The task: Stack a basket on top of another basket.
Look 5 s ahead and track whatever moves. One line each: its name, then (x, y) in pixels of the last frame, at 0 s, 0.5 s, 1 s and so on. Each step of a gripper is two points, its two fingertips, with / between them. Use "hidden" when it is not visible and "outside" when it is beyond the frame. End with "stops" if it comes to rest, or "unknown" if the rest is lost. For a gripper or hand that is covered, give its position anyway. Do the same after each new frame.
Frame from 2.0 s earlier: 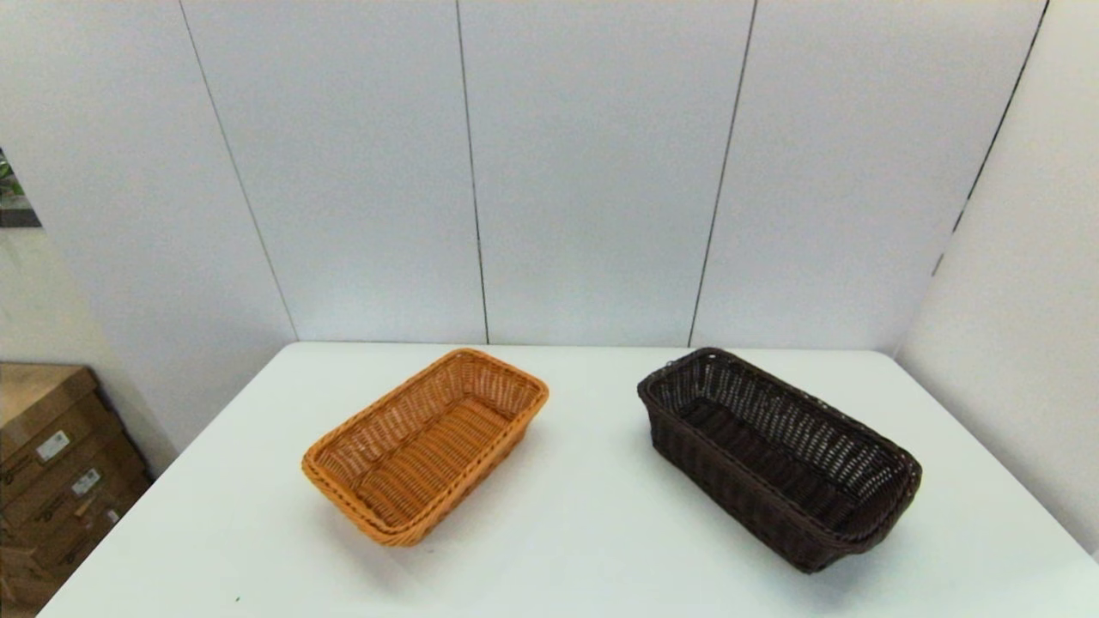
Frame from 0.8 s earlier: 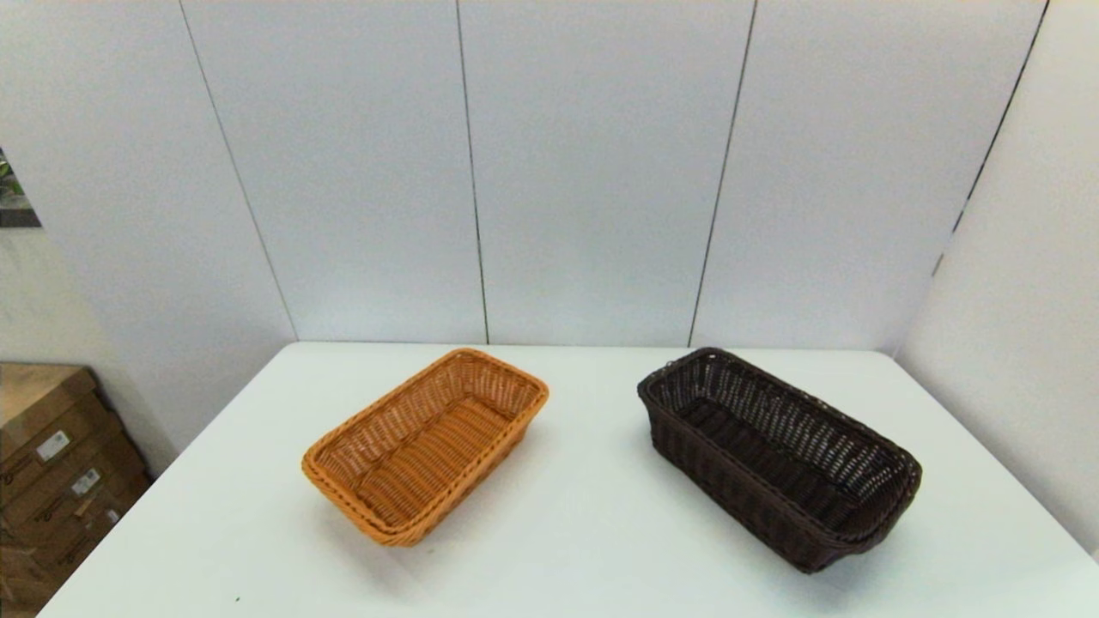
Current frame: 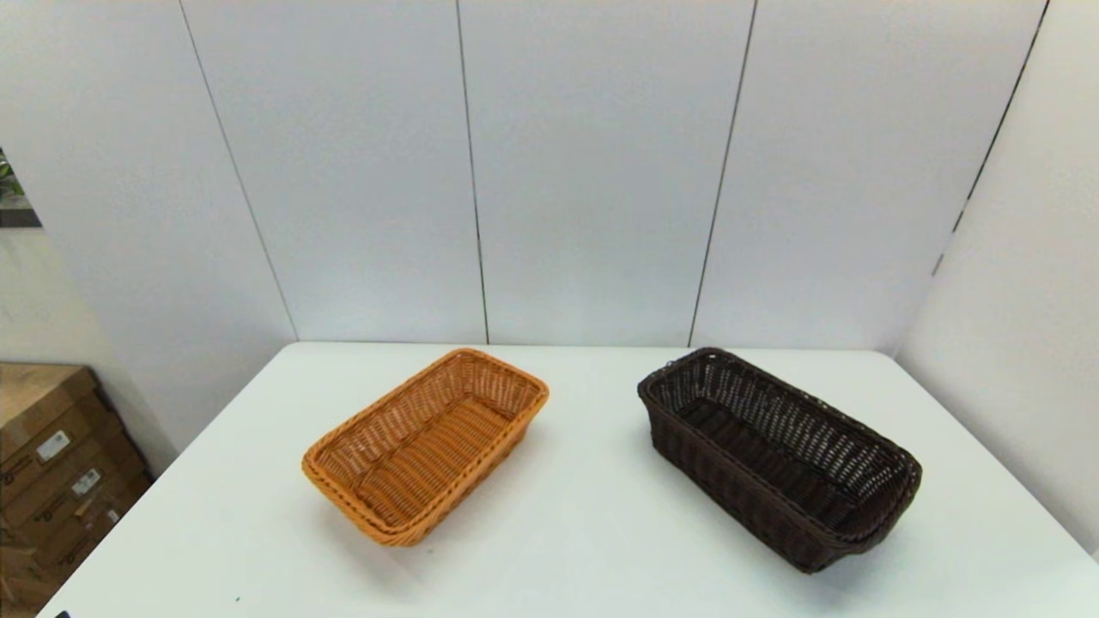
robot's left gripper: outside/(68, 612) outside/(107, 538) (54, 592)/(170, 502) (163, 559)/(248, 458) (227, 546)/(307, 457) (280, 531)/(348, 456) (291, 540)/(358, 468) (297, 544)/(364, 472) (303, 541)/(369, 472) (313, 537)/(377, 470) (335, 519)/(368, 484)

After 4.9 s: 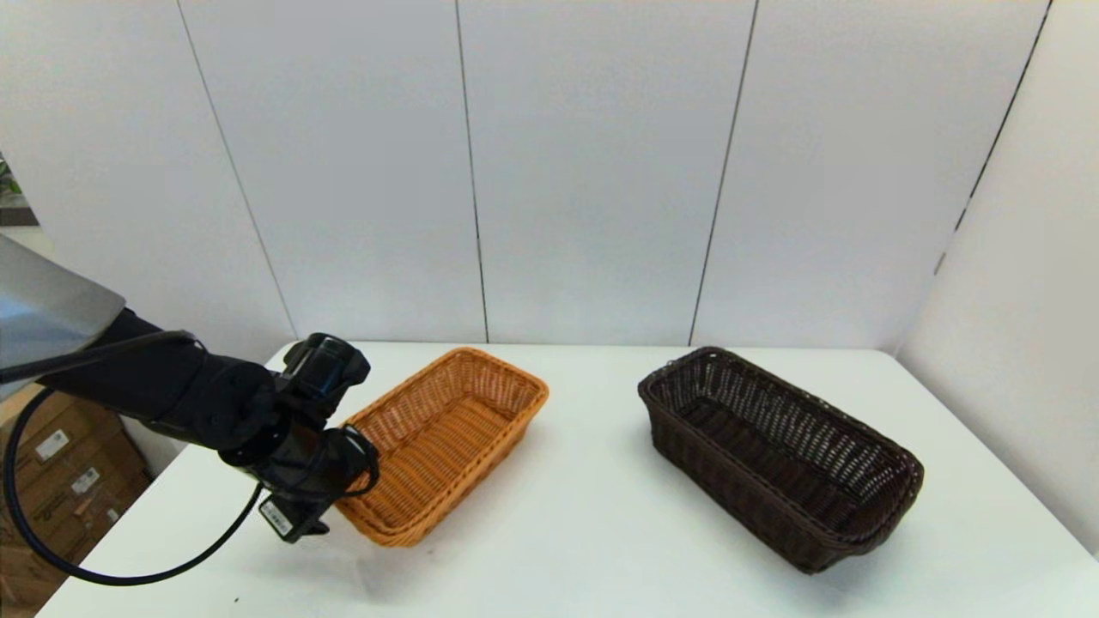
orange wicker basket: (428, 446) (443, 451) (458, 455) (474, 456) (494, 478) (499, 533) (498, 557) (502, 552) (508, 547) (514, 541) (514, 538)
robot's left gripper: (329, 525)/(372, 480) (349, 505)/(357, 496) (349, 502)/(358, 493) (376, 499)/(384, 490) (383, 516)/(391, 507) (361, 575)/(371, 568) (355, 558)/(364, 553) (371, 537)/(380, 532) (381, 538)/(390, 534) (392, 529)/(400, 525) (392, 527)/(400, 524)

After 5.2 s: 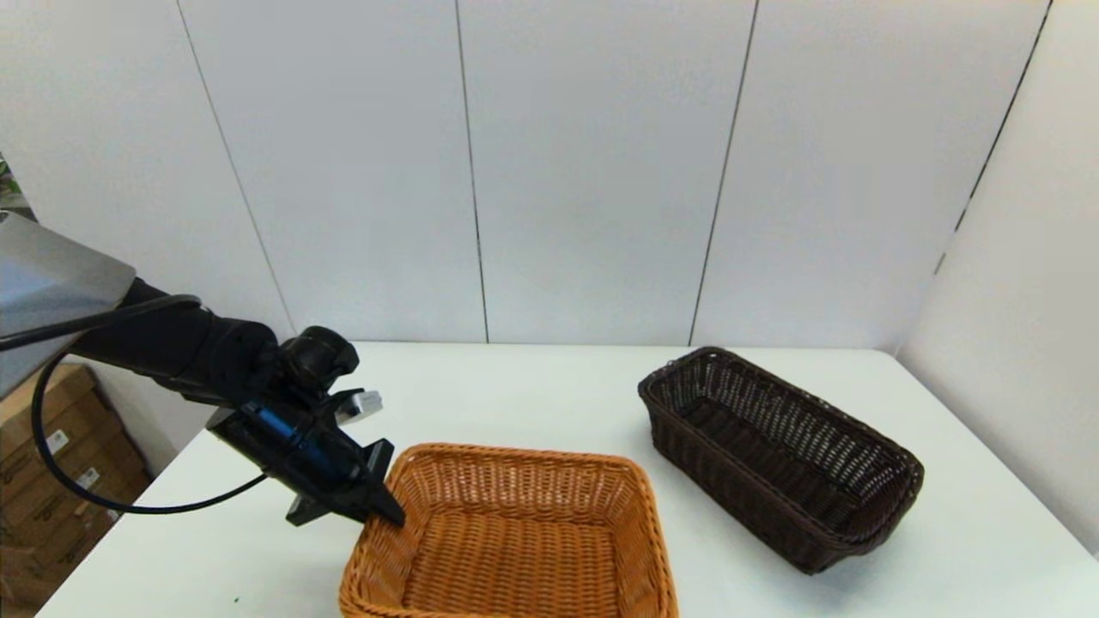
robot's left gripper: (394, 527)/(402, 523) (400, 523)/(408, 519) (400, 523)/(408, 519) (384, 527)/(425, 509) (375, 528)/(433, 503) (369, 516)/(433, 488) (320, 463)/(394, 445) (184, 525)/(267, 576) (85, 601)/outside outside (76, 615)/outside

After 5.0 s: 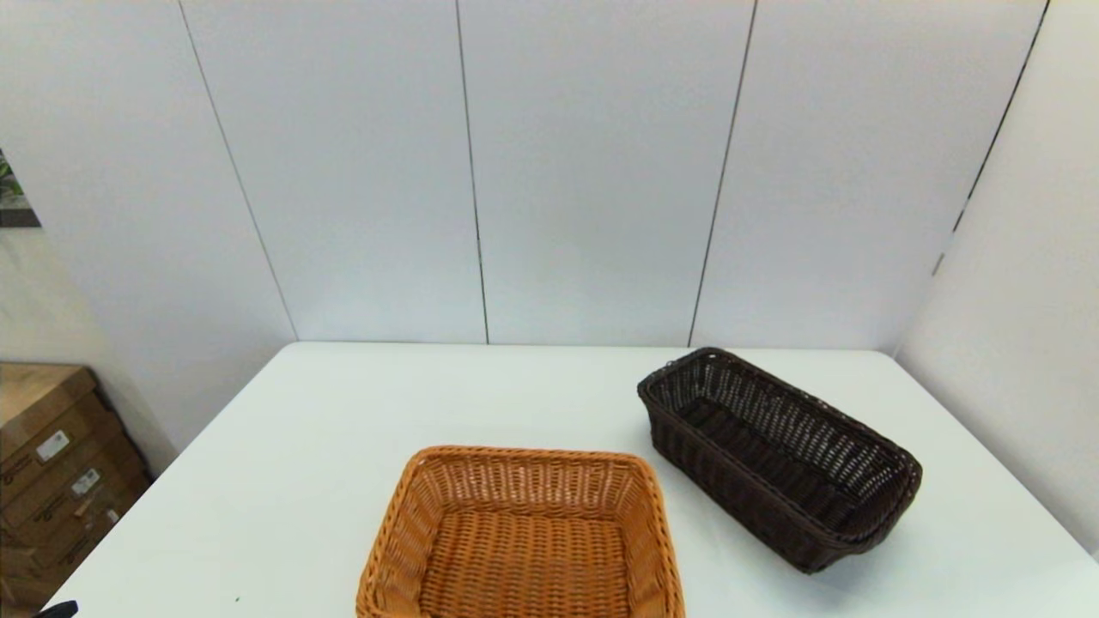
robot's left gripper: (76, 615)/outside outside outside outside outside stops

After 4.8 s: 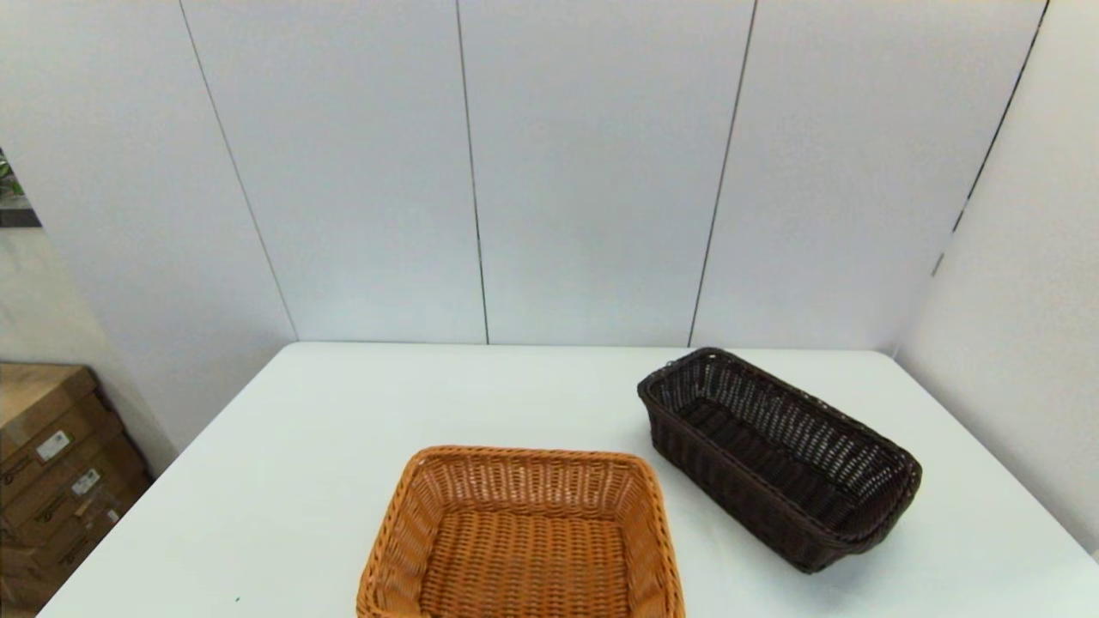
robot's right gripper: outside outside (1084, 446)/outside (1072, 455)/outside (1070, 535)/outside (1032, 555)/outside (1004, 526)/outside (935, 545)/(1073, 572) (854, 524)/(982, 551) (830, 492)/(949, 524) (838, 480)/(951, 516)

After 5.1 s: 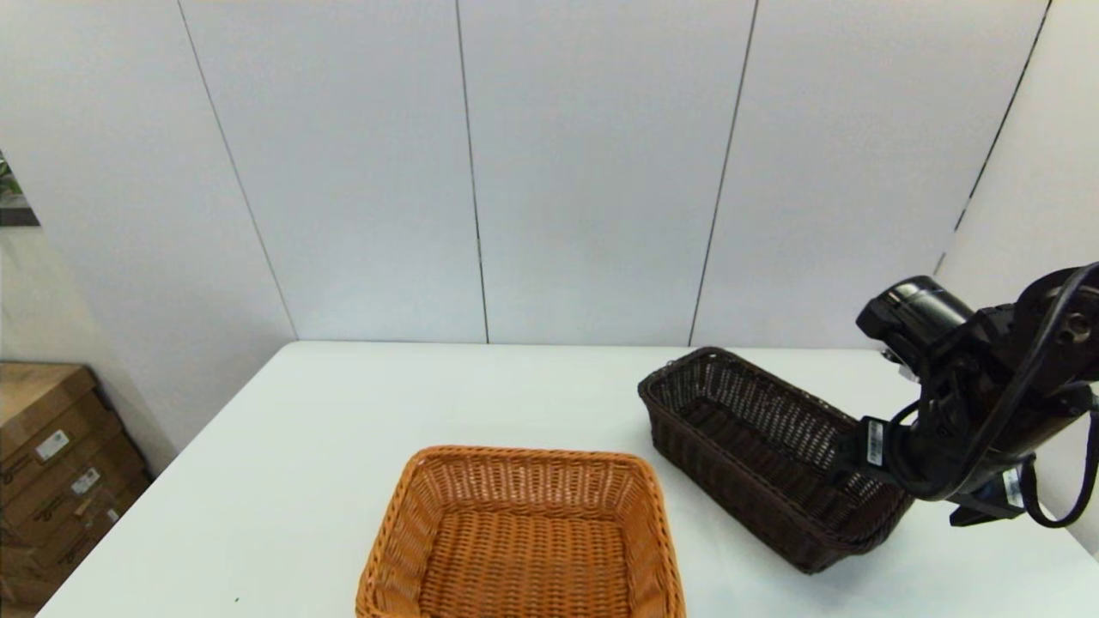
robot's right gripper: (838, 482)/(951, 517) (843, 489)/(955, 534) (844, 503)/(956, 556) (830, 512)/(939, 573) (810, 506)/(911, 570) (804, 502)/(898, 563) (814, 500)/(905, 562) (828, 505)/(898, 553) (860, 522)/(872, 531) (860, 518)/(872, 526) (860, 470)/(870, 480)

